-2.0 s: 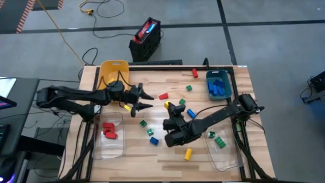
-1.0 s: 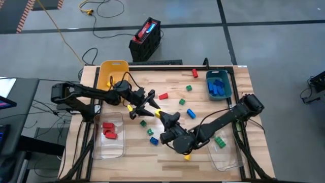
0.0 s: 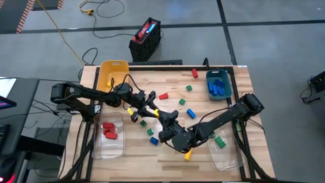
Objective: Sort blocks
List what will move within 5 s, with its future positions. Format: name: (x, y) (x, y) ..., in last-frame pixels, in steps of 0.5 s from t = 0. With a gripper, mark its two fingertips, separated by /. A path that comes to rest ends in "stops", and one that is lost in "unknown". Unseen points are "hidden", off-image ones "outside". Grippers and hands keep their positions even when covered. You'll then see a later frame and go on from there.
yellow block: (157, 113) (146, 98) (136, 82) (127, 84) (119, 91) hidden (117, 91) stops
robot's left gripper: (160, 113)/(157, 116) (160, 105)/(159, 108) (140, 79)/(142, 83) (117, 79)/(121, 81) (116, 83)/(122, 86) (141, 81)/(144, 87) (148, 108)/(149, 113) (148, 121)/(147, 127) stops
robot's right gripper: (158, 115)/(159, 110) (169, 114)/(173, 108) (181, 105)/(186, 98) (184, 100)/(188, 92) (186, 100)/(191, 92) (179, 100)/(184, 92) (180, 114)/(184, 106) (180, 147)/(180, 136) (189, 158)/(186, 148) (194, 158)/(189, 150) (193, 157)/(187, 149)

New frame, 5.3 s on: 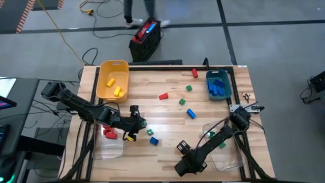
yellow cylinder: hidden hidden hidden (161, 124) (155, 120) (153, 120) (152, 119) (144, 108) (122, 82) hidden hidden
robot's left gripper: (146, 121)/(146, 127) (145, 122)/(145, 128) (151, 123)/(151, 130) (153, 120)/(153, 129) (153, 117)/(154, 126) (154, 117)/(154, 125) (154, 118)/(154, 123) (146, 106)/(147, 110) (119, 77)/(122, 80) (111, 83)/(114, 85) (111, 80)/(117, 85)
robot's right gripper: (193, 157)/(187, 150) (188, 152)/(187, 149) (174, 133)/(174, 129) (163, 125)/(163, 121) (156, 122)/(156, 118) (154, 121)/(155, 116) (154, 122)/(155, 117) (166, 116)/(168, 106) (177, 115)/(181, 105) (178, 116)/(182, 106) (179, 117)/(183, 107)

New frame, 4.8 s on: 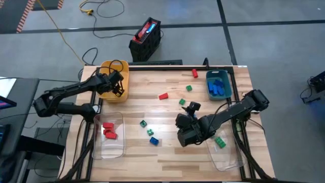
green brick: (143, 124) (143, 124) (143, 124) hidden hidden hidden hidden hidden (162, 130) (164, 131) (171, 130)
robot's left gripper: (110, 82)/(117, 86) (125, 79)/(129, 86) (140, 111)/(140, 119) (144, 119)/(140, 126) (146, 121)/(142, 127) (144, 122)/(140, 128) (141, 120)/(139, 124) (155, 125)/(153, 129) (163, 129)/(162, 134) (167, 131)/(165, 136) (168, 130)/(165, 136)
robot's right gripper: (178, 116)/(182, 107) (180, 119)/(184, 110) (170, 130)/(174, 120) (169, 131)/(173, 122) (170, 131)/(174, 122) (170, 131)/(174, 122) (171, 130)/(176, 121) (171, 137)/(172, 127) (166, 133)/(165, 125) (165, 134)/(164, 127) (165, 130)/(165, 128)

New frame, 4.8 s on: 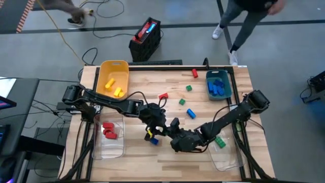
green brick: (165, 131) (178, 129) hidden hidden (211, 149) stops
blue brick: (154, 141) (154, 141) (154, 141) (154, 141) (154, 141) (154, 141) (154, 142) (155, 142) (159, 139) (163, 135) (168, 128)
robot's left gripper: (168, 131)/(165, 136) (166, 127)/(163, 134) (162, 126)/(160, 134) (161, 128)/(158, 136) (155, 133)/(151, 141) (157, 138)/(152, 146) (156, 137)/(151, 144) (156, 138)/(154, 142) (163, 134)/(161, 138) (164, 136)/(162, 140) (165, 136)/(163, 140)
robot's right gripper: (165, 131)/(164, 128) (178, 130)/(178, 127) (209, 139)/(209, 136) (217, 143)/(219, 138) (212, 138)/(216, 130) (189, 125)/(192, 116) (185, 125)/(187, 116) (185, 125)/(187, 116) (173, 137)/(171, 130) (167, 138)/(164, 133) (164, 136)/(162, 133)

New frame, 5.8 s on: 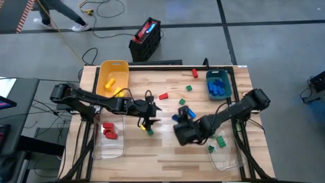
blue brick: (176, 118) hidden hidden hidden hidden (212, 85) stops
robot's left gripper: (162, 111)/(161, 120) (158, 108)/(157, 116) (157, 109)/(157, 118) (157, 109)/(156, 118) (155, 110)/(155, 118) (155, 109)/(156, 117) (158, 99)/(159, 108) (152, 95)/(153, 104) (145, 91)/(147, 100) (142, 94)/(144, 102) (142, 97)/(144, 105)
robot's right gripper: (176, 119)/(176, 117) (197, 93)/(198, 91) (214, 84)/(216, 83) (213, 89)/(216, 86) (212, 84)/(218, 79) (197, 104)/(202, 97) (189, 113)/(193, 107) (181, 117)/(186, 110) (187, 115)/(192, 109) (188, 113)/(193, 107) (189, 114)/(193, 110)

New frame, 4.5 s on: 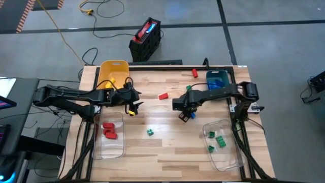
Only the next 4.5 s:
blue cylinder: (191, 113) (192, 113) (194, 109) hidden hidden (213, 80) stops
robot's left gripper: (142, 94)/(144, 102) (142, 97)/(144, 105) (142, 96)/(144, 105) (145, 95)/(146, 103) (144, 95)/(146, 104) (143, 96)/(145, 104) (154, 99)/(154, 107) (172, 103)/(171, 110) (181, 103)/(180, 109) (181, 99)/(180, 105)
robot's right gripper: (188, 113)/(193, 107) (189, 114)/(193, 110) (191, 109)/(192, 107) (208, 81)/(210, 79) (211, 76)/(213, 74) (209, 81)/(213, 78) (199, 76)/(206, 71) (189, 97)/(194, 90) (190, 98)/(195, 91) (190, 101)/(196, 94)

